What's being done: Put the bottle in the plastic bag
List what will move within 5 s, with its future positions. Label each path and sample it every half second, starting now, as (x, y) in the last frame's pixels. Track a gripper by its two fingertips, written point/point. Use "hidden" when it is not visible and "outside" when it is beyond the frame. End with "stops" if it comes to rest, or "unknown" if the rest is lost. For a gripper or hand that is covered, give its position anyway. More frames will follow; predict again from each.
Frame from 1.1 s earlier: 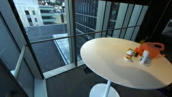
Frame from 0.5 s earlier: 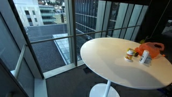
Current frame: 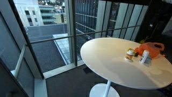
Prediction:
white pill bottle with orange label: (129, 55) (129, 55) (129, 55) (129, 55) (129, 55) (129, 54) (130, 52) (130, 49) (135, 40) (142, 36) (151, 37)
black robot gripper: (150, 30)/(150, 25) (141, 37)/(142, 31) (137, 44)/(139, 39) (135, 47)/(136, 42) (132, 50)/(133, 44) (131, 49)/(133, 45) (131, 49)/(132, 46) (131, 47)/(132, 45) (135, 37)/(137, 36) (143, 34)/(145, 32) (152, 34)/(153, 33)

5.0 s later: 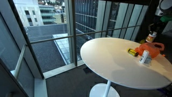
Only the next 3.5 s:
white pill bottle with orange label: (151, 37) (151, 42) (150, 48) (149, 51) stops
black robot gripper: (152, 34)/(153, 33) (151, 40)/(153, 38) (151, 45)/(152, 43) (150, 49)/(152, 46) (148, 46)/(150, 41) (146, 40)/(148, 35) (148, 37)/(150, 31) (151, 32)/(153, 27)

